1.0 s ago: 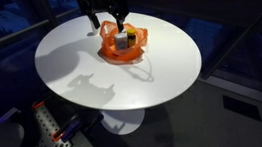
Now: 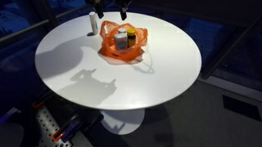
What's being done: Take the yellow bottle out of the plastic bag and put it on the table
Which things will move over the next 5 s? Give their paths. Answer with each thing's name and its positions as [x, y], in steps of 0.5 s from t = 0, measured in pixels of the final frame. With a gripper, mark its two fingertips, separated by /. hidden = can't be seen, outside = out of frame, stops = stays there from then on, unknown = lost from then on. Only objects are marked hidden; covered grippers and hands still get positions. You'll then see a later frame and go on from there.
yellow-capped bottle: [131, 40] [131, 40] [131, 40] [131, 40] [131, 40] [131, 40] [131, 33] [130, 21] [122, 4] [112, 1] [108, 10]
gripper: [123, 20]/[102, 18] [132, 20]/[113, 17] [137, 21]/[120, 16] [140, 26]/[126, 21] [138, 33]/[124, 27] [135, 34]/[127, 31] [135, 31]/[129, 28] [133, 13]/[126, 10] outside outside outside

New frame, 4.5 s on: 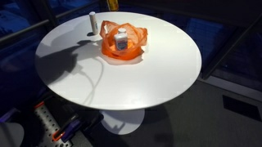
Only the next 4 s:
yellow-capped bottle: [112, 0] [108, 9] [104, 18] [101, 27] [98, 34] stops
gripper: outside outside [105, 10]/[98, 9] [102, 21]/[95, 19] [100, 26]/[93, 25] [102, 27]/[91, 25] [109, 20]/[93, 17] [110, 13]/[95, 10] [102, 1]/outside

